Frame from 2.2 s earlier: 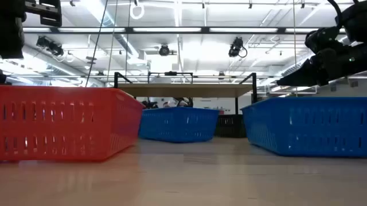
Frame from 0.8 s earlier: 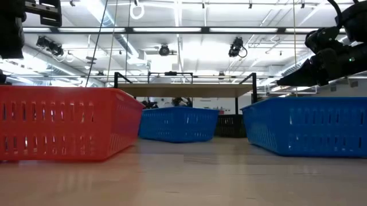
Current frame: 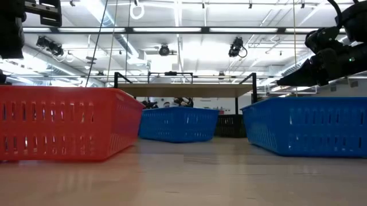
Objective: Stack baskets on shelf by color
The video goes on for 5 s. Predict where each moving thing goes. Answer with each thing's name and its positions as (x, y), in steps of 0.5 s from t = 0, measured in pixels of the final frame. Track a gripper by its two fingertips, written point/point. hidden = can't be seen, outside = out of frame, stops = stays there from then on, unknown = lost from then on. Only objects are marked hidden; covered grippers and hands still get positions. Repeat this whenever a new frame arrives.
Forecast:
black plastic basket: hidden hidden hidden hidden hidden hidden hidden hidden hidden (335, 127) (282, 82)
blue plastic basket: (310, 126) (310, 126) (310, 126) (310, 126) (310, 126) (310, 126) (310, 126) (310, 126) (310, 126) (298, 126) (285, 126)
robot's left gripper: outside outside outside (87, 6)/(85, 3) (105, 37)/(103, 29) (111, 62)/(112, 55) (122, 37)/(122, 30) (119, 46)/(119, 38) (118, 50)/(117, 42) (115, 55)/(115, 48) (115, 55)/(114, 49)
robot's right gripper: (277, 84)/(277, 84) (277, 84)/(277, 84) (277, 84)/(277, 84) (275, 75)/(275, 75) (274, 71)/(274, 72) (275, 52)/(275, 56) (315, 94)/(314, 95) (315, 113)/(311, 111) (319, 124)/(313, 123) (322, 131)/(321, 130) (274, 74)/(274, 74)

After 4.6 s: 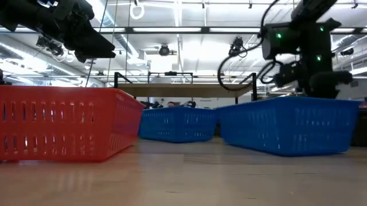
black plastic basket: (335, 127) (263, 66) (219, 45) (220, 71) (221, 77) (219, 77) (220, 77) (226, 77) (230, 76) stops
blue plastic basket: (288, 126) (284, 126) stops
robot's left gripper: (115, 56)/(114, 49) (115, 55)/(114, 49) (116, 54)/(115, 48) (115, 56)/(114, 49) (115, 56)/(114, 49) (119, 46)/(120, 39) (118, 47)/(118, 39) (118, 47)/(118, 39) (118, 47)/(118, 39) (118, 47)/(118, 39) (113, 40)/(111, 28)
robot's right gripper: (319, 123)/(319, 123) (255, 53)/(255, 53) (213, 45)/(213, 45) (220, 75)/(220, 75) (223, 79)/(223, 79) (211, 68)/(210, 69) (229, 79)/(228, 80) (239, 77)/(238, 77) (237, 70)/(236, 71) (237, 44)/(233, 49) (282, 63)/(268, 73)

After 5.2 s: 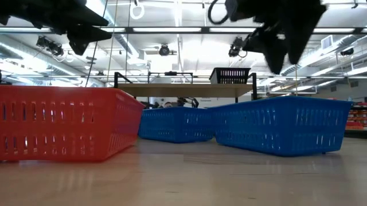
blue plastic basket: (281, 126) (281, 126) (279, 119) (272, 111) (256, 122) (233, 101) (204, 59) (183, 39) (188, 57) (192, 69) (192, 72)
robot's left gripper: (112, 37)/(108, 25) (111, 38)/(108, 27) (120, 41)/(117, 29) (122, 38)/(119, 25) (122, 38)/(118, 25) (121, 38)/(118, 26) (120, 37)/(117, 24) (119, 33)/(114, 19) stops
robot's right gripper: (300, 60)/(282, 73) (309, 45)/(284, 59) (336, 111)/(307, 114) (341, 100)/(307, 104) (326, 119)/(297, 117) (311, 123)/(308, 123) (237, 40)/(236, 40) (187, 37)/(187, 37) (192, 52)/(192, 52) (194, 68)/(194, 68) (193, 67)/(194, 68)

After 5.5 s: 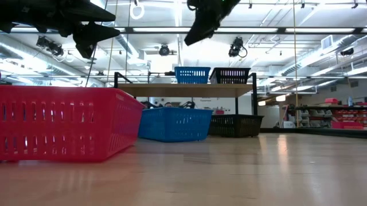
red plastic basket: (64, 123) (64, 123) (64, 123) (65, 123) (65, 113) (79, 69) (110, 31) (137, 49) (151, 59) (152, 66) (151, 72)
robot's left gripper: (119, 33)/(115, 20) (120, 34)/(115, 21) (120, 34)/(115, 22) (120, 33)/(116, 21) outside outside outside outside outside outside outside
robot's right gripper: (186, 41)/(186, 44) (171, 30)/(167, 37) (84, 14)/(87, 33) (73, 100)/(82, 103) (107, 122)/(108, 122) (113, 48)/(113, 48) (133, 7)/(133, 7) (150, 46)/(150, 46) (157, 59)/(158, 59) (155, 67)/(156, 67) (154, 68)/(155, 68)

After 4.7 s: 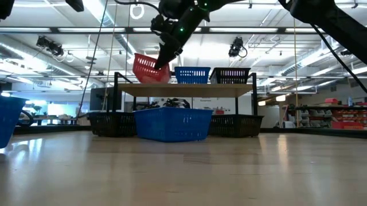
blue plastic basket: (2, 121) (2, 121) (2, 121) (2, 121) (2, 121) (2, 121) (2, 121) (3, 121) (5, 122) (49, 88) (122, 33)
robot's left gripper: outside outside outside outside outside outside (25, 34)/outside outside outside outside (136, 6)/(135, 6)
robot's right gripper: (154, 68)/(155, 68) (151, 65)/(153, 66) (164, 54)/(164, 55) (189, 59)/(187, 64) (207, 72)/(201, 77) (270, 67)/(262, 74) (313, 65)/(303, 74) (317, 70)/(305, 77) (317, 79)/(305, 83) (318, 79)/(306, 84) (321, 78)/(309, 84)

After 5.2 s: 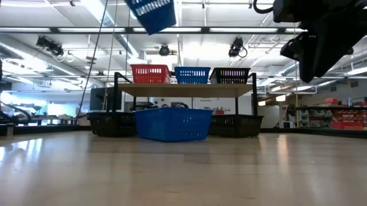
blue plastic basket: (151, 10) (163, 25) (174, 40) (186, 55) (188, 67) (189, 74) stops
robot's left gripper: (159, 2)/(159, 2) (190, 28)/(190, 28) (194, 52)/(194, 52) (192, 55)/(192, 54) (193, 53)/(194, 53) (192, 47)/(193, 46) (191, 37)/(191, 33) (158, 12)/(157, 9) (130, 11)/(127, 7) outside outside
robot's right gripper: (318, 76)/(306, 82) (291, 74)/(283, 78) (290, 72)/(281, 77) (288, 73)/(280, 78) (292, 74)/(283, 79) (291, 74)/(282, 79) (275, 90)/(268, 90) (251, 102)/(245, 99) (250, 109)/(242, 102) (260, 141)/(250, 132) (248, 113)/(247, 113)

